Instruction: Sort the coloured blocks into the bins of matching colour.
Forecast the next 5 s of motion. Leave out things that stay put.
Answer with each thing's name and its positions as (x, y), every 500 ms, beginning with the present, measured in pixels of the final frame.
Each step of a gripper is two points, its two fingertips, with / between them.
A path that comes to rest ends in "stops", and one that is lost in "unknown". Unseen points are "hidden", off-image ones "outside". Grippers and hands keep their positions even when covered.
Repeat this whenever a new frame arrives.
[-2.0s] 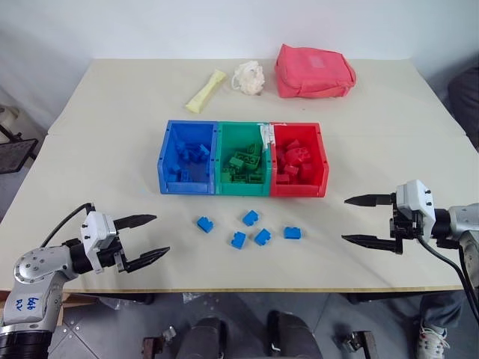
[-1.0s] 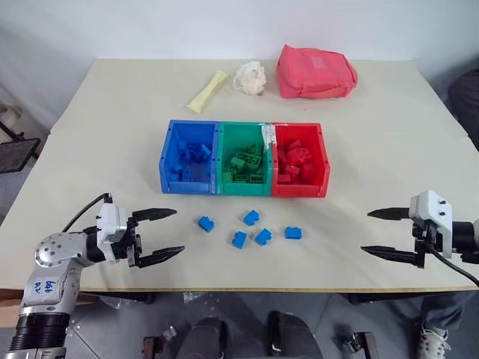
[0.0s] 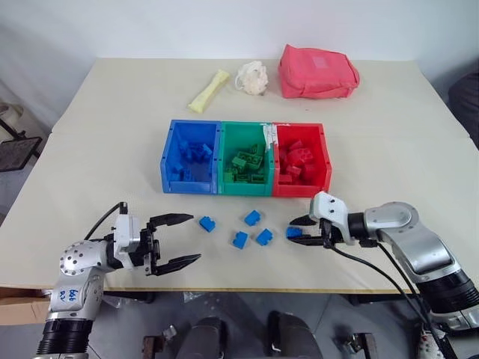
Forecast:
blue toy block: (294, 233) (259, 203) (217, 166) (195, 168) (198, 174) (199, 173) (201, 173) (204, 173) (204, 173) (201, 173) (195, 178)
blue toy block: (264, 237) (263, 237) (261, 237) (257, 238) (257, 237) (257, 237) (259, 237) (261, 237) (260, 235) (227, 188) (189, 163)
blue toy block: (252, 218) (252, 218) (249, 218) (245, 218) (245, 219) (245, 218) (247, 218) (249, 218) (248, 220) (245, 220) (243, 221)
left gripper: (194, 216)/(201, 255) (182, 200)/(196, 235) (167, 179)/(190, 209) (162, 182)/(188, 211) (183, 199)/(196, 235) (180, 212)/(190, 249) (179, 222)/(185, 261) (177, 233)/(180, 273) (177, 230)/(181, 270) (162, 193)/(181, 227) (144, 177)/(172, 205)
right gripper: (289, 223)/(287, 239) (255, 196)/(252, 209) (215, 159)/(210, 174) (186, 129)/(170, 161) (243, 177)/(241, 215) (259, 195)/(258, 230) (258, 206)/(258, 239) (257, 217)/(258, 249) (255, 227)/(256, 243) (224, 178)/(221, 197) (189, 136)/(175, 168)

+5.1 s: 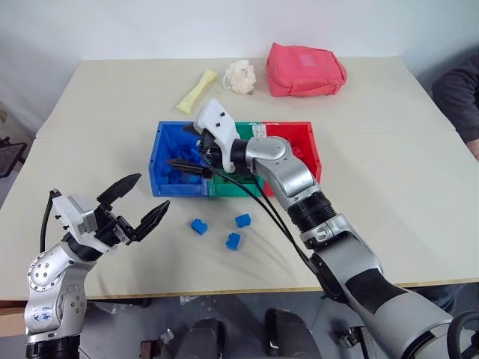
blue toy block: (182, 158) (175, 163) (176, 163) (178, 162) (179, 162) (179, 162) (178, 162) stops
blue toy block: (233, 242) (233, 242) (233, 241) (235, 241) (235, 237) (234, 231) (233, 224) (189, 161) (184, 168) stops
left gripper: (141, 174)/(170, 200) (146, 194)/(167, 223) (155, 211)/(169, 244) (163, 217)/(172, 253) (166, 219)/(175, 254) (165, 216)/(177, 251) (164, 214)/(180, 248) (143, 190)/(171, 216) (141, 183)/(169, 209) (153, 189)/(176, 220) (170, 216)/(180, 252)
right gripper: (182, 128)/(166, 162) (225, 154)/(218, 188) (259, 185)/(257, 221) (272, 209)/(272, 244) (252, 216)/(254, 248) (237, 217)/(239, 242) (221, 218)/(223, 236) (180, 150)/(175, 169) (187, 130)/(174, 163) (232, 163)/(228, 199) (288, 201)/(289, 235)

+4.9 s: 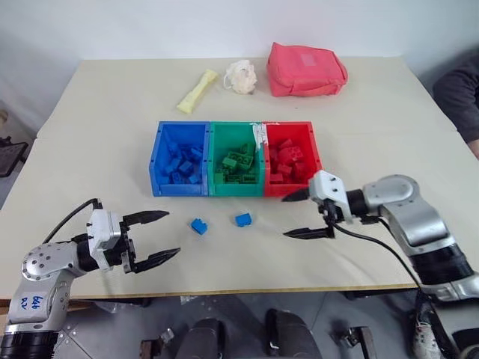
blue toy block: (186, 168) (187, 167) (189, 167) (190, 167) (190, 167) (191, 169) (191, 170) (193, 171) (195, 171) (197, 170) (201, 169)
blue toy block: (243, 220) (244, 220) (245, 220) (245, 222) (234, 215) (213, 191) (191, 167) (187, 162) (189, 162) (192, 161) (196, 161)
left gripper: (170, 213)/(180, 248) (171, 221)/(179, 257) (169, 222)/(180, 258) (162, 225)/(178, 259) (150, 221)/(171, 253) (138, 213)/(164, 241) (125, 205)/(156, 230) (145, 197)/(170, 225) (179, 209)/(191, 242) (188, 213)/(196, 241) (200, 215)/(206, 235)
right gripper: (281, 200)/(283, 234) (297, 204)/(295, 237) (270, 206)/(269, 238) (241, 212)/(241, 236) (232, 205)/(230, 222) (214, 173)/(209, 198) (196, 141)/(187, 175) (240, 152)/(236, 189) (299, 195)/(297, 232) (305, 200)/(301, 236) (308, 200)/(303, 237)

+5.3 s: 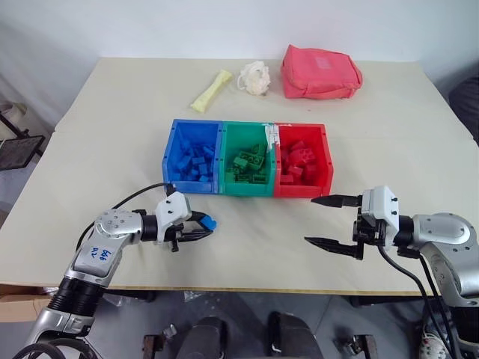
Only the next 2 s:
blue toy block: (208, 223) (197, 175) (187, 146) stops
left gripper: (208, 216)/(213, 232) (192, 168)/(204, 182) (181, 132)/(203, 150) (170, 151)/(194, 175) (147, 174)/(167, 198)
right gripper: (311, 200)/(304, 238) (310, 183)/(298, 219) (307, 165)/(294, 201) (311, 164)/(304, 201) (331, 177)/(324, 211)

